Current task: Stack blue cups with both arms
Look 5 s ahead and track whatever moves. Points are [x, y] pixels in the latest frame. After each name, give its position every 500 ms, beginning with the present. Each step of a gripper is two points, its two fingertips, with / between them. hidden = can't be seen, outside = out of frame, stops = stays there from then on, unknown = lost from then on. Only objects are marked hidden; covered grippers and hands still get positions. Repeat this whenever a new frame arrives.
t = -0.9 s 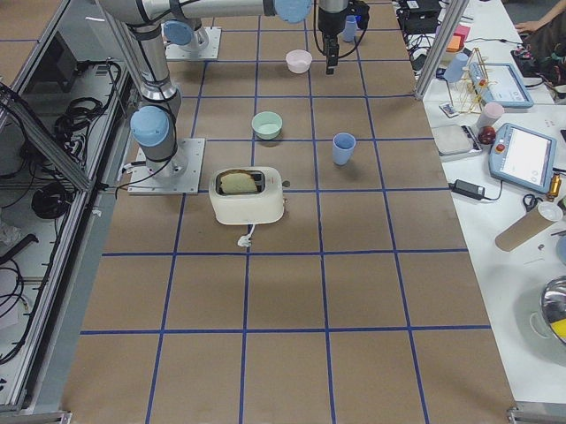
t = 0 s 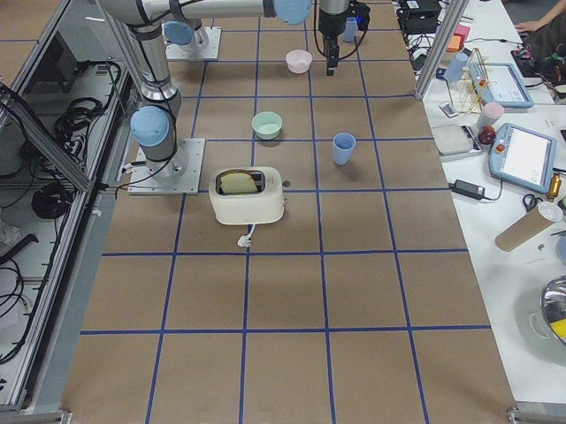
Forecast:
blue cup: [343, 148] [343, 148] [343, 148] [343, 148] [343, 148] [343, 148] [343, 148] [343, 148] [345, 143] [346, 125] [339, 91]
blue cup: [349, 28] hidden hidden hidden hidden hidden [343, 64] hidden hidden hidden [316, 87]
right gripper: [330, 75]/[331, 70] [335, 86]/[336, 80] [341, 96]/[342, 91] [346, 108]/[347, 102] [347, 127]/[348, 121] [349, 147]/[349, 140] [350, 161]/[350, 154] [348, 156]/[348, 150] [349, 148]/[349, 143] [349, 127]/[349, 123] [339, 91]/[339, 87]
left gripper: outside outside outside outside outside outside [343, 67]/[343, 63] [328, 78]/[328, 74] [317, 77]/[317, 73] [314, 67]/[314, 63] outside

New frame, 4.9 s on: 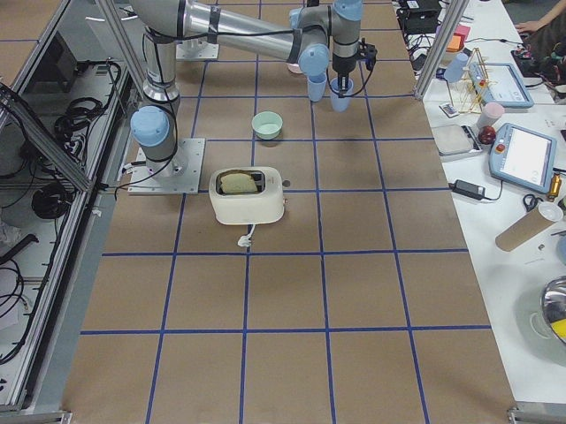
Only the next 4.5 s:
blue cup: [341, 95] [327, 70] [320, 61] [319, 64] [319, 69] [318, 74] stops
right gripper: [341, 95]/[341, 91] [326, 70]/[326, 67] [319, 61]/[319, 57] [318, 64]/[318, 60] [318, 69]/[318, 65] [318, 74]/[318, 70] [323, 79]/[323, 74] [333, 84]/[334, 78] [337, 85]/[337, 79] [332, 83]/[333, 77]

